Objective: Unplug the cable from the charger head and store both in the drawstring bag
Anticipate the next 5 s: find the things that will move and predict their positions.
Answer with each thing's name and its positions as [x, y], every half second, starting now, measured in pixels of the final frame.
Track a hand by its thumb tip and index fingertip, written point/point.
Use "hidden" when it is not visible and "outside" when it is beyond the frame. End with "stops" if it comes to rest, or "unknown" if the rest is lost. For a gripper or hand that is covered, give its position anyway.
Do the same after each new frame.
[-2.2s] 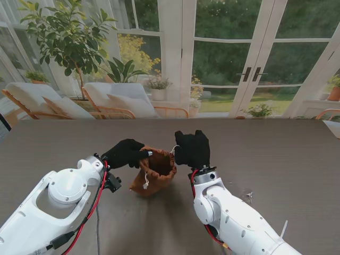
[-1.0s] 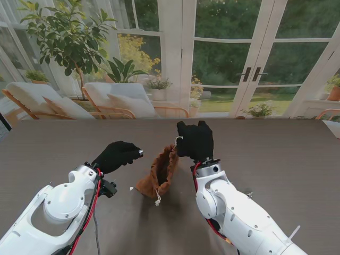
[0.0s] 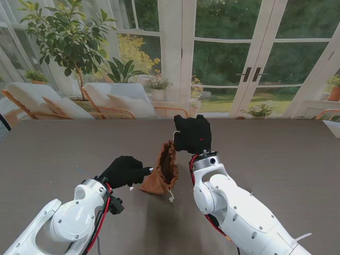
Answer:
brown drawstring bag: [162, 171] [165, 167] [168, 163] [171, 162] [173, 161] stops
left hand: [152, 170]/[142, 165] [155, 176]/[148, 169] [159, 182]/[153, 172] [160, 183]/[155, 173] [162, 184]/[158, 172] [163, 183]/[160, 172] [164, 183]/[160, 172] [161, 182]/[159, 174] [157, 183]/[154, 176] [155, 182]/[153, 175] [153, 180]/[152, 173]
right hand: [175, 136]/[178, 129] [176, 133]/[179, 126] [177, 129]/[180, 122] [177, 128]/[180, 121] [177, 127]/[180, 120] [178, 126]/[181, 120] [179, 126]/[182, 120] [180, 126]/[182, 120] stops

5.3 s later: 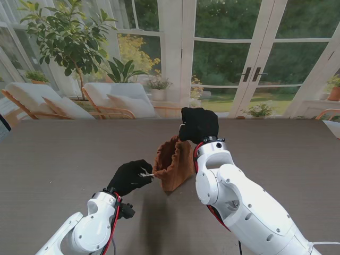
brown drawstring bag: [174, 164] [175, 164] [175, 164] [175, 165] [175, 165] [175, 166] [176, 168] [170, 169] [162, 173] stops
left hand: [151, 178]/[151, 172] [151, 177]/[149, 171] [152, 180]/[149, 173] [152, 181]/[149, 175] [152, 180]/[149, 175] [153, 177]/[149, 174] [150, 174]/[147, 170] [145, 168]/[142, 165] [139, 163]/[136, 159] [138, 160]/[135, 157] [134, 159]/[131, 155]
right hand: [181, 127]/[184, 122] [181, 127]/[184, 122] [181, 127]/[184, 122] [182, 128]/[184, 123] [182, 128]/[184, 123] [182, 128]/[184, 123] [183, 129]/[184, 123] [185, 129]/[185, 124] [187, 130]/[186, 125] [190, 132]/[188, 127] [193, 134]/[190, 129]

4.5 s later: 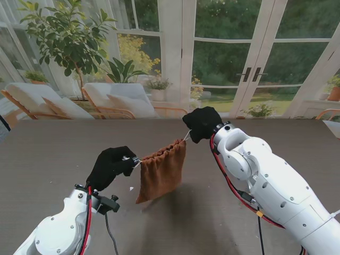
brown drawstring bag: [162, 172] [162, 172] [162, 173] [163, 173] [165, 174] [166, 172] [168, 171] [168, 175] [168, 185] [168, 189] [172, 192]
left hand: [138, 160]/[135, 157] [134, 159]/[131, 155] [128, 157]/[126, 153] [122, 155]/[120, 151] [118, 152]/[117, 148] [113, 152]/[111, 148] [111, 153]/[109, 149] [116, 154]/[113, 151] [125, 168]/[121, 163] [128, 179]/[128, 175] [128, 181]/[129, 173]
right hand: [190, 132]/[188, 127] [193, 134]/[190, 129] [195, 136]/[192, 130] [198, 138]/[194, 132] [199, 140]/[196, 134] [202, 141]/[199, 135] [204, 141]/[201, 135] [206, 142]/[203, 137] [205, 147]/[202, 141] [200, 152]/[200, 146] [196, 153]/[197, 145]

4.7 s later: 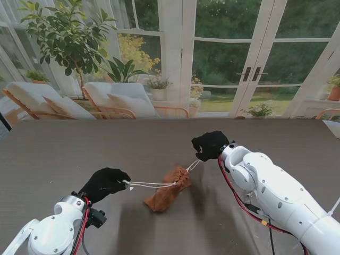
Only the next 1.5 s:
brown drawstring bag: [168, 189] [175, 194] [178, 196] [178, 196]
left hand: [127, 184]/[130, 179] [128, 179]/[129, 167] [128, 173]/[128, 156] [131, 171]/[132, 150]
right hand: [197, 155]/[198, 149] [196, 151]/[196, 142] [197, 148]/[198, 137] [206, 154]/[205, 141]

